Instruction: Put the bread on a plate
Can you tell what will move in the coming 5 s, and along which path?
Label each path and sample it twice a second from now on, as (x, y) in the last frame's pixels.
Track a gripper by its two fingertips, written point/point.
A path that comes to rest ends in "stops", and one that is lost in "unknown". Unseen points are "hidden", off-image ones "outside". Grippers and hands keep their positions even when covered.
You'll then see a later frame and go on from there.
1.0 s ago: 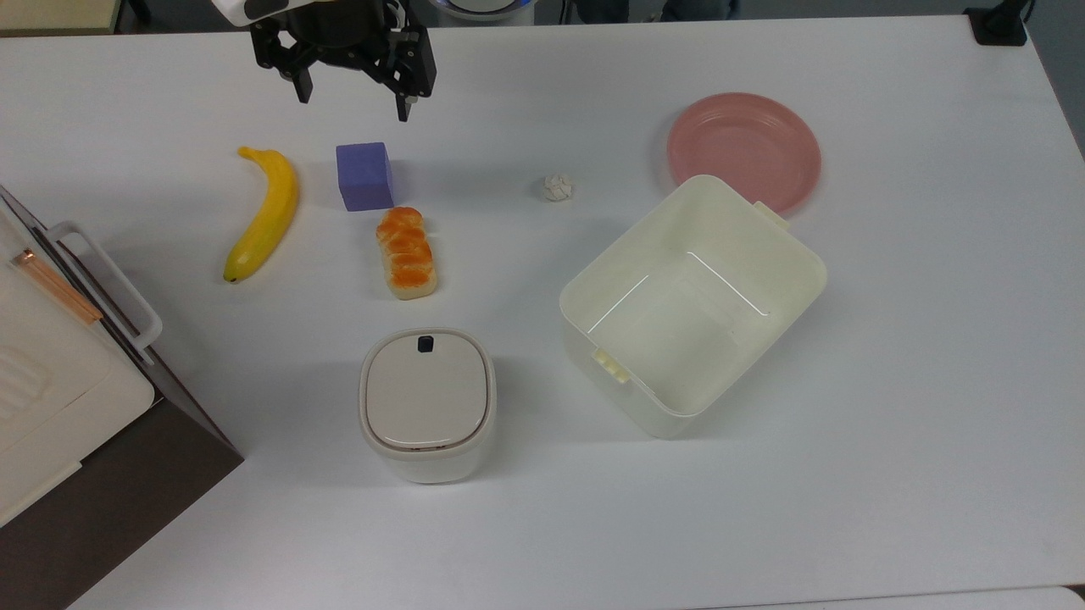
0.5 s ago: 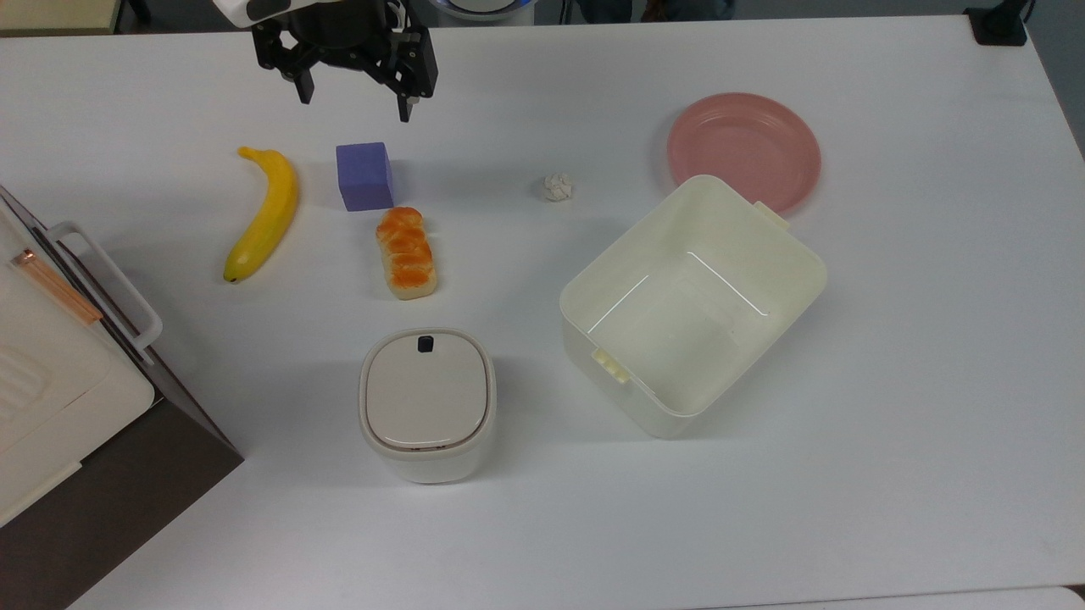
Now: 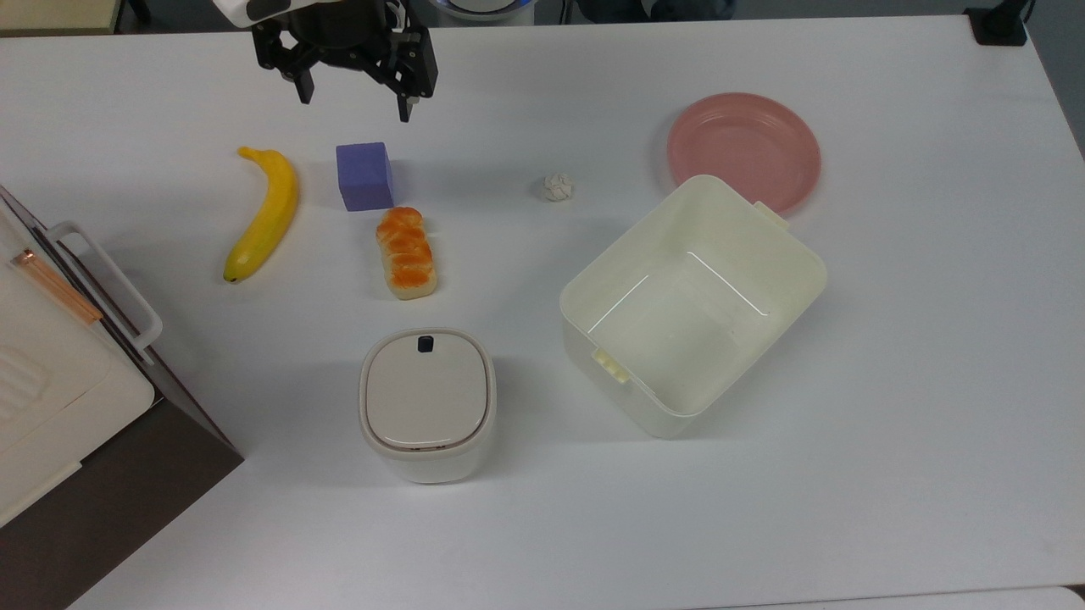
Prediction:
toasted bread roll: (407, 252) (407, 252) (407, 252) (407, 252) (407, 252) (407, 252) (407, 252) (409, 252) (417, 249) (425, 255) (447, 224)
gripper: (312, 97)/(401, 114) (312, 97)/(401, 114) (312, 97)/(401, 114) (302, 97)/(392, 110) (304, 103)/(395, 112) (299, 149)/(384, 150) (290, 208)/(367, 204) (324, 225)/(396, 217) (347, 226)/(416, 217) (418, 234)/(435, 231) (430, 208)/(439, 207)

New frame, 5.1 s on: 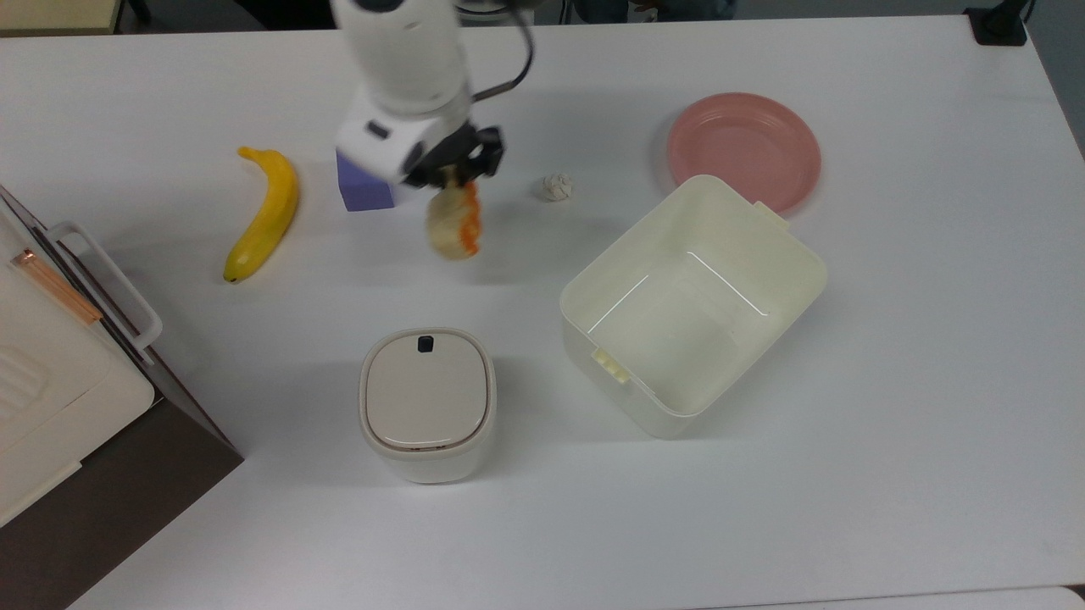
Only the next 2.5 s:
toasted bread roll: (453, 213) (638, 162) (743, 141) (770, 150) stops
gripper: (449, 191)/(458, 189) (619, 135)/(627, 132) (730, 114)/(740, 111) (729, 135)/(782, 118) (622, 128)/(699, 116) (445, 101)/(534, 108)

